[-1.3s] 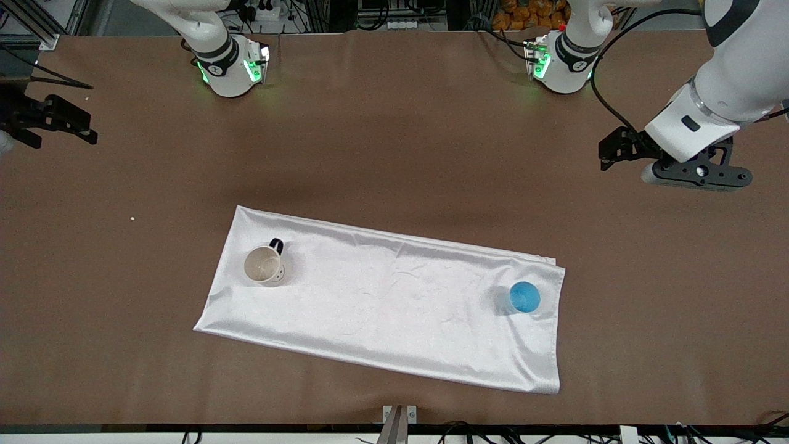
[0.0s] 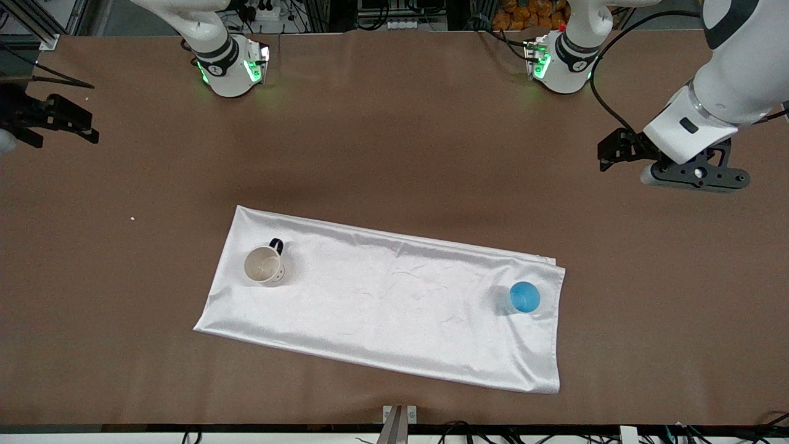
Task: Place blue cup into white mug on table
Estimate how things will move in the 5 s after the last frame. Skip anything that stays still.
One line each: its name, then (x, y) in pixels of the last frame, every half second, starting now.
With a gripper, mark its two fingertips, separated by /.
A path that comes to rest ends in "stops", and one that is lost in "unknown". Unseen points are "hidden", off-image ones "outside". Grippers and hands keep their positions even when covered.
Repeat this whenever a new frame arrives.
robot's left gripper: (603, 168)/(653, 174) (601, 168)/(651, 174) (591, 167)/(641, 174) (558, 190)/(605, 200) (528, 225)/(573, 237) (509, 253)/(552, 267) (500, 273)/(540, 287) (497, 287)/(534, 304) (493, 297)/(528, 315) stops
robot's right gripper: (45, 143)/(96, 139) (45, 143)/(96, 138) (46, 143)/(98, 139) (47, 143)/(98, 139) (48, 143)/(99, 139) (49, 143)/(100, 140) (79, 148)/(127, 149) (142, 162)/(183, 169) (212, 184)/(245, 198) (246, 211)/(276, 224) (273, 223)/(301, 235)

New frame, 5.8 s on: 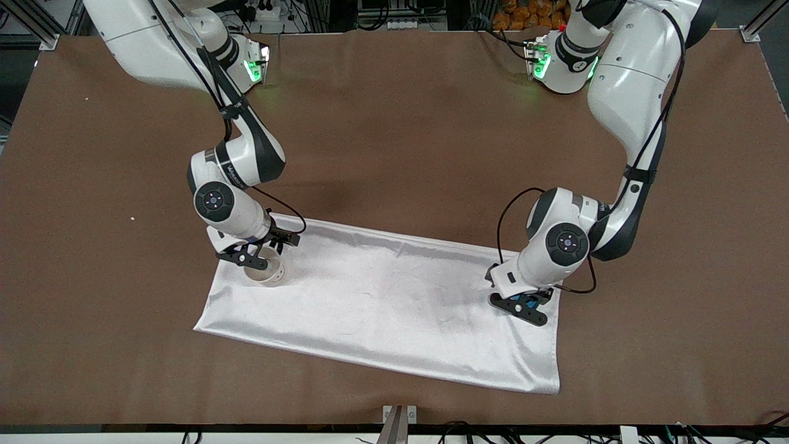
white mug with black handle: (265, 264) (265, 264) (262, 269) (261, 273) (278, 272) (313, 255) (354, 228) (389, 203) (397, 193) stops
blue cup: (523, 297) (523, 297) (529, 300) (540, 302) (570, 285) (591, 250) (599, 211) (607, 179) (611, 178) (611, 178) (600, 174)
robot's left gripper: (493, 285)/(525, 299) (503, 290)/(511, 293) (509, 293)/(511, 294) (520, 300)/(522, 301) (543, 290)/(545, 291) (576, 226)/(579, 227) (597, 174)/(600, 175) (590, 172)/(592, 173) stops
robot's right gripper: (259, 234)/(290, 242) (256, 244)/(287, 252) (255, 251)/(284, 258) (267, 257)/(271, 258) (280, 258)/(282, 259) (333, 233)/(335, 234) (367, 209)/(370, 209) (393, 183)/(395, 183) (398, 177)/(400, 178) (394, 176)/(408, 180) (393, 170)/(423, 178)

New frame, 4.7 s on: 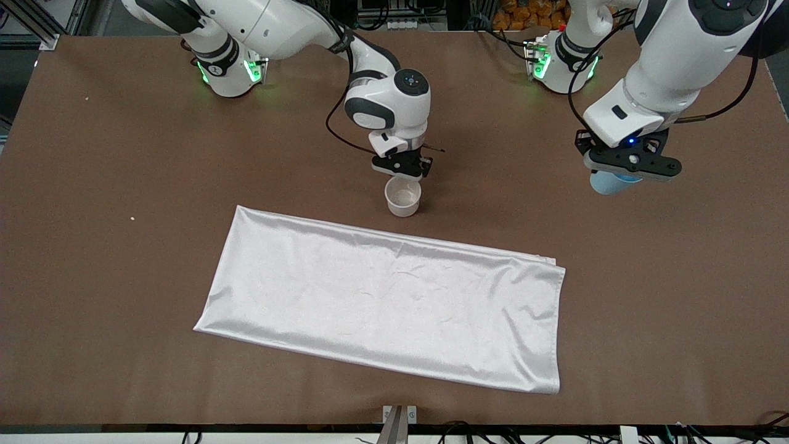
blue cup: (611, 178) (592, 171) (535, 153) (482, 157) (429, 161) (411, 169) (402, 179) (400, 181) (401, 189) stops
robot's left gripper: (594, 170)/(597, 171) (573, 165)/(575, 165) (514, 147)/(517, 148) (448, 145)/(450, 146) (407, 150)/(408, 151) (395, 162)/(397, 163) (390, 169)/(391, 170) (390, 171)/(391, 172) (389, 171)/(392, 174) (386, 168)/(403, 186) (400, 159)/(426, 180)
robot's right gripper: (392, 174)/(413, 180) (392, 169)/(423, 180) (358, 196)/(392, 205) (267, 249)/(304, 255) (196, 266)/(234, 268) (171, 254)/(211, 254) (152, 219)/(196, 215) (121, 184)/(170, 182) (86, 176)/(134, 172) (70, 172)/(119, 167) (52, 170)/(104, 166)

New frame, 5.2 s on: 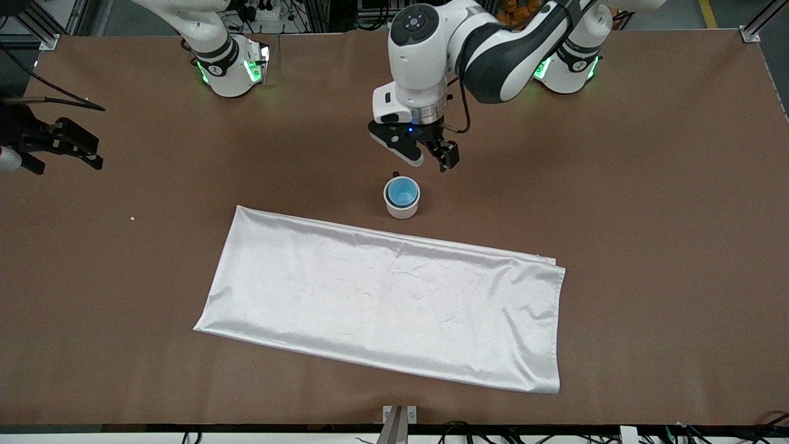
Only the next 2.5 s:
robot's left gripper: (413, 148)/(443, 168) (466, 145)/(508, 159) (513, 162)/(559, 171) (567, 181)/(616, 183) (597, 187)/(647, 188) (602, 188)/(652, 188)

